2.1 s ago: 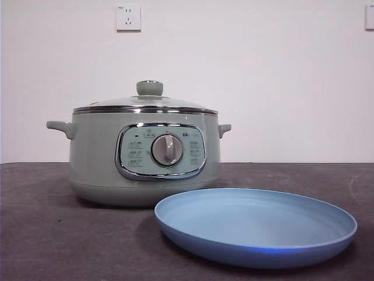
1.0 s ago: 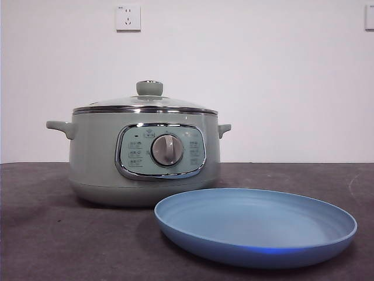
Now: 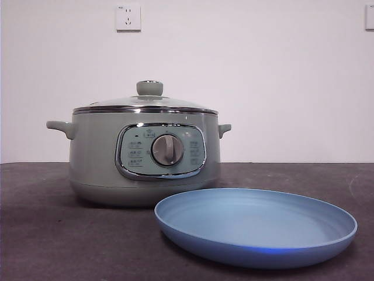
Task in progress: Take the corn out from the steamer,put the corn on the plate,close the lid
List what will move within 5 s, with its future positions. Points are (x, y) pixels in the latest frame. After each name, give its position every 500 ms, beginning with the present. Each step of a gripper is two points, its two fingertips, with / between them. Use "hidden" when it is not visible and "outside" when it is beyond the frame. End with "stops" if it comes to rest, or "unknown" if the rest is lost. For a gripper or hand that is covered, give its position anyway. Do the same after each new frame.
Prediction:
glass steamer lid: (146, 104) (146, 104) (146, 104) (146, 104) (146, 104) (146, 104) (146, 104) (146, 104) (145, 100) (120, 34) hidden
left gripper: outside outside outside (123, 37)/(155, 16) (136, 73)/(169, 61) (139, 92)/(171, 85) (141, 96)/(169, 91) (144, 95)/(163, 94) (142, 93)/(161, 90) outside outside

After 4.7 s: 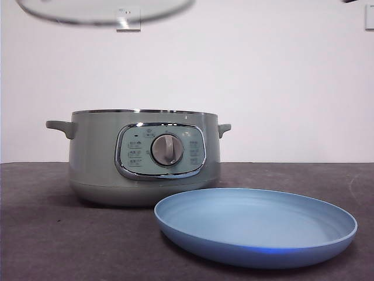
yellow corn cob: hidden hidden hidden hidden hidden (171, 80) (266, 27) (295, 121) (273, 210) (272, 215) (272, 215)
right gripper: outside outside (146, 46)/(194, 72) (119, 125)/(162, 132) (128, 139)/(157, 142) (154, 80)/(174, 81) (236, 32)/(265, 25) (259, 119)/(290, 115) (239, 201)/(268, 200) (226, 204)/(285, 216) (256, 74)/(318, 109)

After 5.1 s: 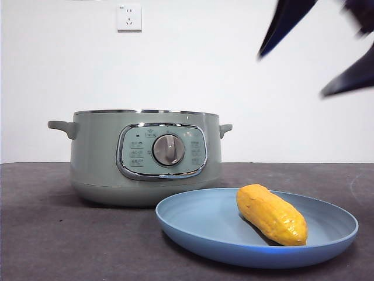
glass steamer lid: hidden (136, 48) (147, 77) (151, 98) (147, 102) stops
left gripper: outside (132, 32)/(152, 28) (143, 64)/(163, 60) (148, 88)/(166, 86) (144, 94)/(163, 92) (143, 95)/(162, 93) (138, 96)/(163, 94) (123, 69)/(157, 62) outside outside outside

